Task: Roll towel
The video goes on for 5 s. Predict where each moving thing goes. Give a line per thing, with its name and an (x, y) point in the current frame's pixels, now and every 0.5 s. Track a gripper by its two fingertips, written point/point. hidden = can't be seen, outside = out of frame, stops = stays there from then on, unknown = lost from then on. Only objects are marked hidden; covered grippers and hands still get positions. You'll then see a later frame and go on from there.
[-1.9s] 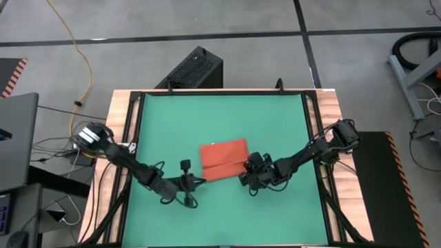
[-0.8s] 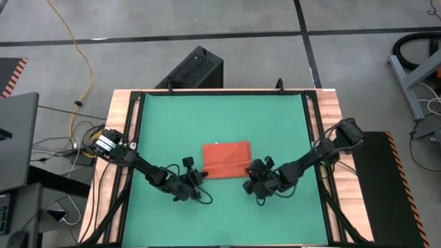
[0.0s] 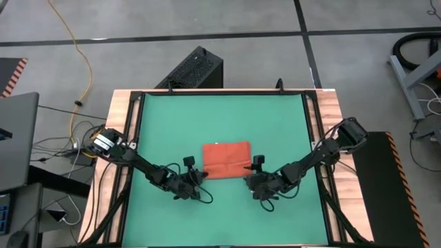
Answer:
robot's left gripper: (204, 175)/(204, 175) (203, 175)/(203, 175) (203, 175)/(203, 175) (203, 175)/(203, 175) (203, 176)/(203, 176) (204, 168)/(204, 168) (213, 162)/(213, 162) (211, 163)/(211, 163) (214, 174)/(214, 174) (214, 179)/(214, 179) (221, 189)/(221, 189)
robot's right gripper: (244, 178)/(244, 167) (246, 179)/(246, 168) (249, 173)/(250, 164) (248, 169)/(248, 168) (245, 174)/(245, 173) (246, 172)/(246, 171) (246, 171)/(246, 170) (245, 166)/(245, 166) (249, 170)/(249, 170) (250, 172)/(250, 171) (248, 165)/(248, 165)

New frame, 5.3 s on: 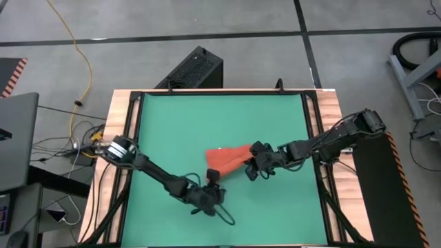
orange towel: (228, 160) (230, 161) (235, 172) (240, 183) (244, 192) (245, 196) (247, 196) (250, 196) (250, 202) (249, 203) (246, 200)
robot's left gripper: (227, 191)/(227, 191) (218, 172)/(218, 172) (217, 164)/(217, 164) (217, 160)/(217, 160) (227, 167)/(227, 167) (238, 186)/(238, 186) (236, 187)/(236, 187) (231, 187)/(231, 187) (230, 193)/(230, 193) (243, 191)/(243, 191) (237, 194)/(237, 194)
robot's right gripper: (245, 162)/(245, 162) (245, 170)/(245, 170) (247, 181)/(247, 180) (253, 202)/(253, 202) (258, 219)/(258, 218) (261, 222)/(261, 222) (262, 223)/(262, 222) (265, 226)/(265, 226) (269, 222)/(269, 222) (270, 221)/(270, 221) (265, 217)/(266, 217)

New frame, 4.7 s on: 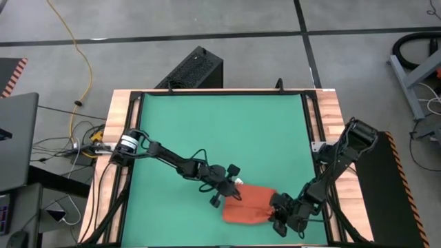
orange towel: (249, 203) (244, 198) (244, 196) (243, 195) (241, 192) (238, 188) (235, 184) (232, 182) (229, 181) (226, 181) (223, 181)
robot's left gripper: (240, 194)/(240, 194) (235, 194)/(235, 194) (230, 193)/(230, 193) (227, 197)/(227, 197) (224, 192)/(224, 192) (223, 176)/(223, 176) (223, 164)/(223, 164) (224, 170)/(224, 170) (219, 186)/(219, 186) (209, 192)/(209, 192) (210, 193)/(210, 193)
robot's right gripper: (269, 221)/(269, 221) (263, 215)/(263, 215) (261, 212)/(262, 212) (261, 206)/(261, 206) (262, 203)/(262, 203) (258, 199)/(259, 199) (254, 197)/(254, 197) (250, 192)/(250, 192) (249, 190)/(249, 190) (247, 186)/(247, 186) (240, 182)/(240, 182)

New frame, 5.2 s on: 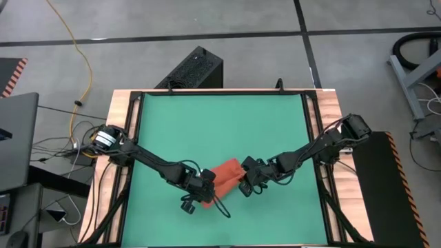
orange towel: (223, 181) (220, 181) (220, 181) (218, 180) (220, 183) (222, 186) (219, 189) (218, 189) (218, 188) stops
robot's left gripper: (208, 197)/(208, 197) (206, 200)/(206, 200) (208, 202)/(208, 202) (205, 189)/(205, 189) (209, 191)/(209, 191) (209, 194)/(209, 194) (206, 203)/(206, 203) (206, 204)/(206, 204) (206, 202)/(206, 202) (208, 195)/(208, 195) (206, 194)/(206, 194)
robot's right gripper: (239, 180)/(239, 180) (234, 179)/(235, 178) (233, 177)/(233, 176) (233, 177)/(234, 177) (241, 192)/(241, 192) (246, 196)/(246, 195) (243, 192)/(243, 191) (236, 190)/(236, 189) (238, 187)/(238, 187) stops

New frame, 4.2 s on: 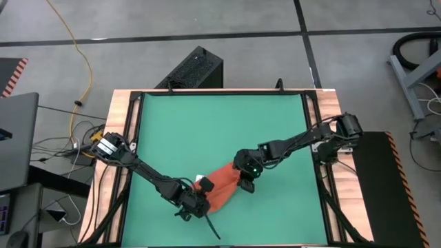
orange towel: (218, 187) (219, 186) (219, 185) (220, 184) (221, 182) (221, 181) (217, 177) (215, 175) (213, 174) stops
robot's left gripper: (207, 200)/(207, 200) (208, 194)/(208, 194) (204, 193)/(204, 193) (201, 193)/(201, 193) (202, 192)/(202, 192) (202, 192)/(202, 192) (200, 188)/(200, 188) (200, 190)/(200, 190) (199, 188)/(199, 188) (201, 184)/(201, 184) (199, 188)/(199, 188)
robot's right gripper: (238, 186)/(238, 185) (238, 183)/(238, 183) (238, 186)/(238, 185) (237, 181)/(237, 181) (240, 181)/(240, 181) (239, 181)/(239, 181) (236, 174)/(236, 174) (233, 172)/(233, 172) (231, 170)/(231, 170) stops

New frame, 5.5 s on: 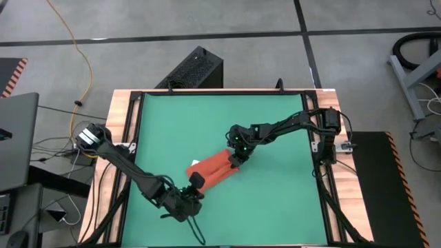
robot's left gripper: (205, 195)/(205, 195) (205, 184)/(205, 184) (196, 174)/(196, 174) (204, 192)/(204, 192) (206, 192)/(206, 192) (203, 181)/(203, 181) (198, 185)/(198, 185) (195, 186)/(195, 186) (193, 186)/(193, 186) (193, 185)/(193, 185) (194, 182)/(194, 182)
robot's right gripper: (231, 167)/(231, 167) (231, 167)/(231, 167) (231, 168)/(231, 167) (231, 167)/(231, 167) (231, 168)/(231, 168) (231, 168)/(231, 168) (229, 166)/(230, 166) (226, 167)/(227, 165) (224, 161)/(225, 158) (219, 153)/(219, 152) (218, 152)/(218, 152)

